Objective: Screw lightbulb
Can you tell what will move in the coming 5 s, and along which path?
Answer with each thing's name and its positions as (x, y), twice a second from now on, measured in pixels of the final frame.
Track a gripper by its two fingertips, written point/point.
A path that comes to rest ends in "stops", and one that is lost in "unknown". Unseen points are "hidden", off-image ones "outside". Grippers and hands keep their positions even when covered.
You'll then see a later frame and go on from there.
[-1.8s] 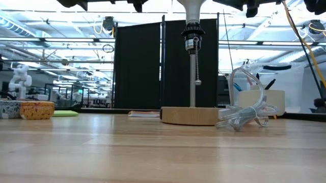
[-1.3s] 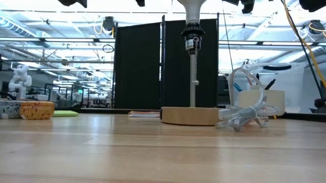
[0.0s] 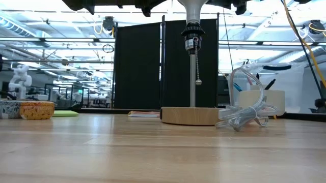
robot's left gripper: outside outside outside (177, 0)/(177, 0) (175, 0)/(175, 0) outside outside outside outside outside outside
robot's right gripper: outside outside outside outside (210, 4)/(210, 4) (210, 1)/(210, 1) outside outside outside outside outside

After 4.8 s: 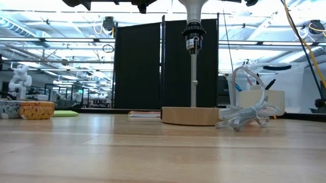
robot's right gripper: outside outside outside outside outside outside outside outside outside outside (213, 1)/(213, 1)

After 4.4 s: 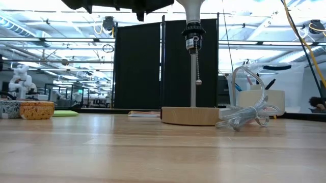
robot's right gripper: outside outside outside outside outside outside outside (211, 4)/(211, 4) outside outside outside

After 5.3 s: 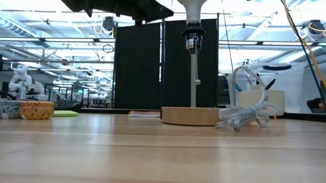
robot's left gripper: (174, 7)/(174, 7) outside outside outside outside outside (174, 1)/(174, 1) outside outside outside outside
robot's right gripper: outside (212, 5)/(212, 5) (207, 7)/(207, 7) (203, 2)/(203, 2) (203, 1)/(203, 1) outside outside (210, 4)/(210, 4) outside stops

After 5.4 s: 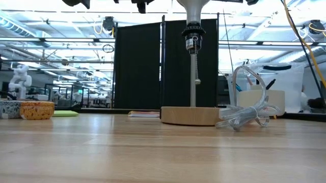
bundled clear power cord: (247, 107) (248, 107) (248, 107) (248, 107) (248, 107) (248, 107) (249, 107) (244, 107) (239, 107) stops
robot's left gripper: outside (175, 2)/(175, 2) outside outside outside outside outside (173, 10)/(173, 10) outside outside outside
robot's right gripper: outside outside outside (206, 5)/(206, 5) (203, 1)/(203, 1) outside outside outside (210, 9)/(210, 9) (207, 10)/(207, 10) (205, 4)/(205, 4)

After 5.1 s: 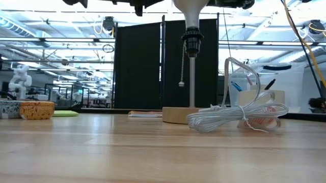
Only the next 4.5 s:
bundled clear power cord: (239, 107) (238, 107) (178, 107) (150, 107) stops
robot's left gripper: outside outside (170, 5)/(170, 5) outside outside outside outside (159, 28)/(159, 28) (175, 1)/(175, 1) outside
robot's right gripper: (206, 3)/(206, 3) (207, 5)/(207, 5) (207, 0)/(207, 0) (209, 4)/(209, 4) outside outside outside (244, 6)/(244, 6) (225, 1)/(225, 1) outside

